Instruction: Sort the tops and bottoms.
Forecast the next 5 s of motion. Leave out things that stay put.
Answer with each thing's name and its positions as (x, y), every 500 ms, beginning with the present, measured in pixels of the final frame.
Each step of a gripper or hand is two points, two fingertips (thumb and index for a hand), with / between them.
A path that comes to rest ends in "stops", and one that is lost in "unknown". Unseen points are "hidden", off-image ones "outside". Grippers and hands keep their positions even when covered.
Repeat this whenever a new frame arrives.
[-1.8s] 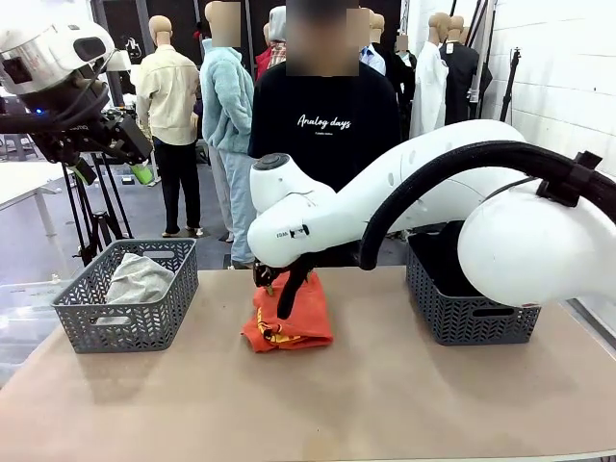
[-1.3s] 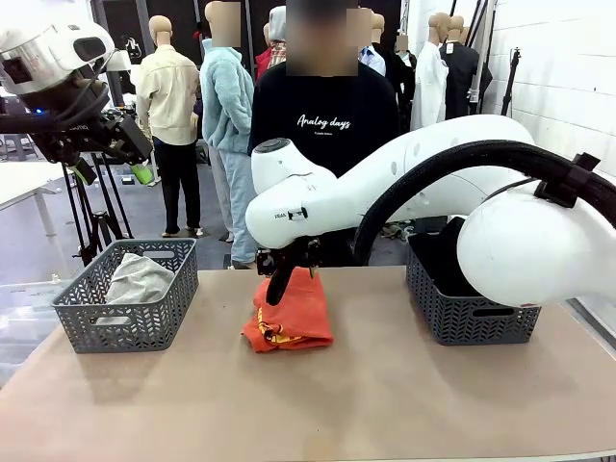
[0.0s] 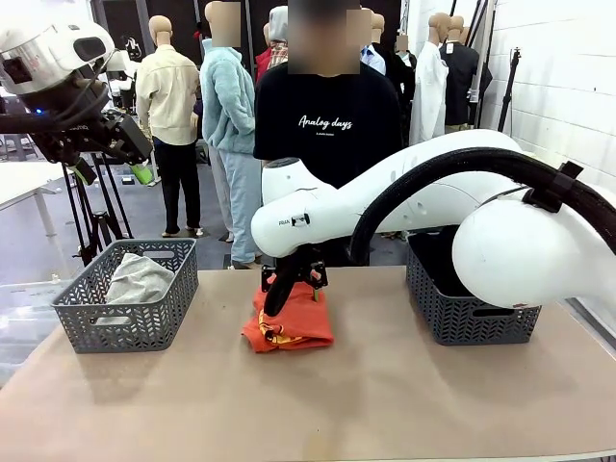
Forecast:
robot's right gripper: (314, 300)/(279, 303) (307, 305)/(285, 307) (302, 308)/(296, 308) (301, 308)/(296, 308) (298, 307)/(293, 308) (301, 301)/(286, 302) (308, 296)/(274, 299) (313, 300)/(275, 304) (318, 309)/(281, 312) (309, 312)/(286, 313) (301, 312)/(294, 313)

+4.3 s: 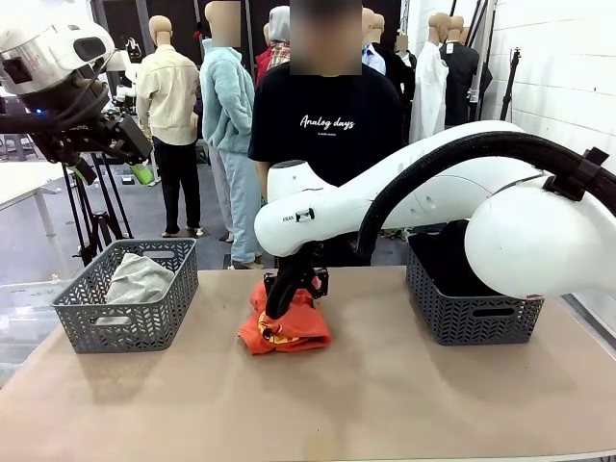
red cartoon-print shirt: (286, 317) (285, 317) (285, 313) (284, 300) (283, 284) (282, 250) (280, 221) (272, 214) stops
robot's right gripper: (313, 311)/(283, 313) (303, 312)/(291, 313) (299, 310)/(294, 310) (286, 258)/(281, 258) (286, 250)/(281, 250) (284, 231)/(279, 231) (280, 144)/(275, 144) (272, 135)/(267, 135) stops

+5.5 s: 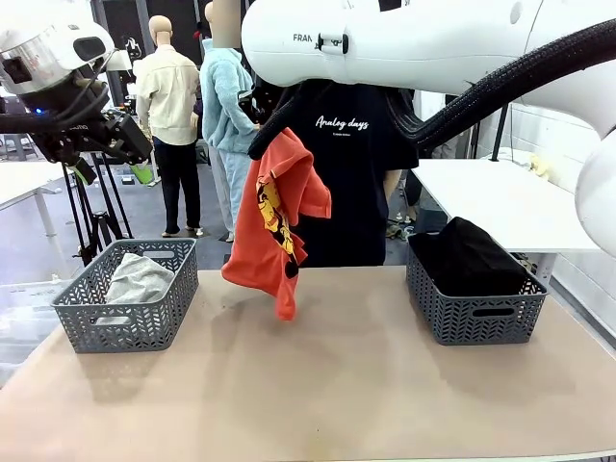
red cartoon-print shirt: (276, 215) (276, 215) (276, 215) (276, 215) (276, 215) (276, 215) (276, 215) (271, 212) (243, 203) (203, 204) (198, 198)
hand on the left: outside (222, 238)/(209, 240) (185, 205)/(174, 213) (160, 185)/(150, 199) (158, 188)/(149, 206) (156, 192)/(148, 212) (157, 191)/(150, 211) (160, 190)/(152, 209) (160, 187)/(153, 205) stops
robot's left gripper: (144, 179)/(94, 180) (144, 179)/(94, 180) (144, 179)/(94, 180) (144, 179)/(94, 180) (144, 179)/(94, 180) (143, 179)/(93, 179) (91, 157)/(40, 159) (62, 149)/(8, 152) (67, 151)/(13, 153) stops
robot's right gripper: (274, 137)/(268, 137) (274, 137)/(268, 137) (274, 137)/(268, 137) (274, 137)/(268, 137) (274, 137)/(268, 137) (274, 137)/(268, 137) (274, 137)/(268, 137) (274, 137)/(268, 137) (217, 119)/(211, 118) (193, 126)/(187, 124) (187, 122)/(182, 120)

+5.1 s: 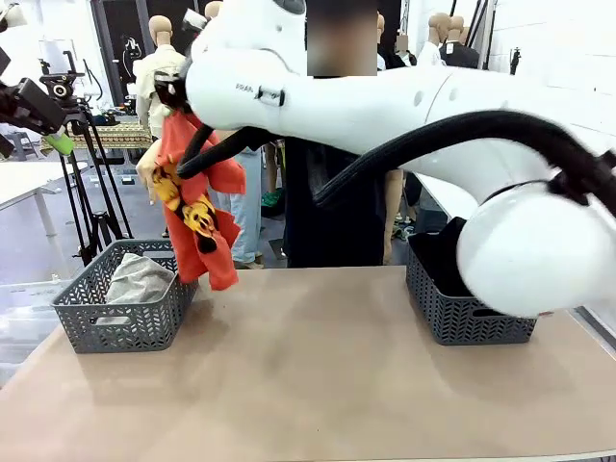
red cartoon-print shirt: (197, 196) (127, 178) (102, 198) (113, 230) (123, 262) (120, 277) (121, 278) (122, 277) (123, 278) (126, 278) (130, 277)
hand on the left: (160, 186)/(152, 204) outside (187, 202)/(179, 215) (235, 233)/(226, 244) (283, 265)/(273, 272) outside outside outside outside outside outside
robot's right gripper: (176, 115)/(171, 112) (121, 69)/(115, 66) (124, 154)/(119, 151) (131, 189)/(126, 187) (126, 206)/(121, 204) (134, 263)/(130, 261) (143, 263)/(132, 260) (152, 254)/(123, 245) (153, 249)/(116, 240) (160, 253)/(120, 245) (161, 245)/(119, 239)

